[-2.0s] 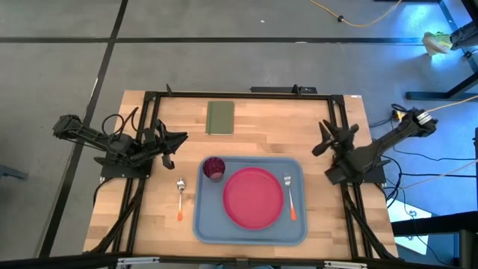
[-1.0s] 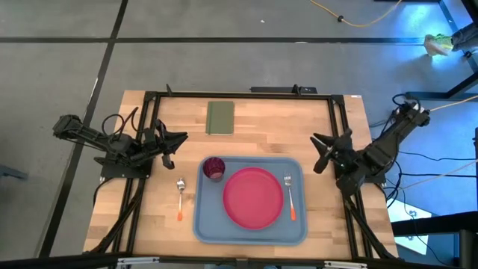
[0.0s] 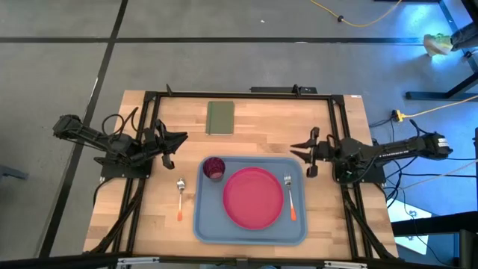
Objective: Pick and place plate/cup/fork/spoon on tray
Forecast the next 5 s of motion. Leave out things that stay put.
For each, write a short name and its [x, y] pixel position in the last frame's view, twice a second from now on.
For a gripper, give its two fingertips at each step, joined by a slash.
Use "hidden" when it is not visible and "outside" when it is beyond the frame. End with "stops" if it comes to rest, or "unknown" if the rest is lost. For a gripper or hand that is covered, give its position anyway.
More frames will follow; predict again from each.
robot's left gripper: [187, 132]/[188, 135] [187, 133]/[188, 135] [187, 133]/[188, 135] [187, 133]/[188, 135] [187, 130]/[187, 132] [202, 126]/[204, 127] [202, 119]/[203, 120] [205, 118]/[206, 119] [208, 122]/[209, 124] [208, 146]/[208, 148] [206, 148]/[207, 151]
robot's right gripper: [290, 151]/[290, 147] [294, 139]/[296, 135] [295, 152]/[296, 147] stops

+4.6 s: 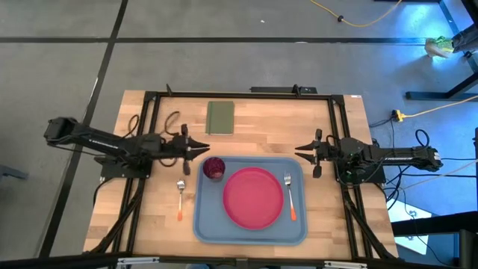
robot's left gripper: [210, 145]/[210, 147] [202, 150]/[202, 152] [189, 170]/[190, 172] [183, 193]/[185, 194] [179, 196]/[181, 197] [184, 196]/[186, 197] [184, 199]/[187, 200] [183, 199]/[185, 200] [183, 199]/[185, 199] [180, 200]/[184, 200] [178, 200]/[184, 201]

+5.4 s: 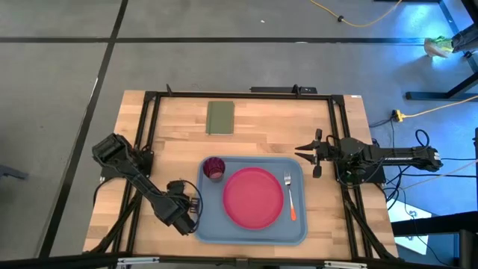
robot's left gripper: [179, 199]/[184, 199] [181, 198]/[183, 199] [181, 199]/[181, 199] [180, 200]/[180, 200] [193, 204]/[193, 204] [205, 202]/[205, 202] [212, 207]/[212, 207] stops

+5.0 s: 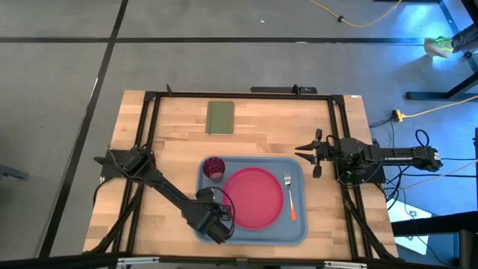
robot's left gripper: [211, 207]/[213, 208] [212, 201]/[215, 202] [200, 202]/[200, 205] [201, 202]/[201, 206] [187, 195]/[185, 197] [188, 183]/[186, 185] [190, 178]/[189, 180] [187, 178]/[185, 180] stops

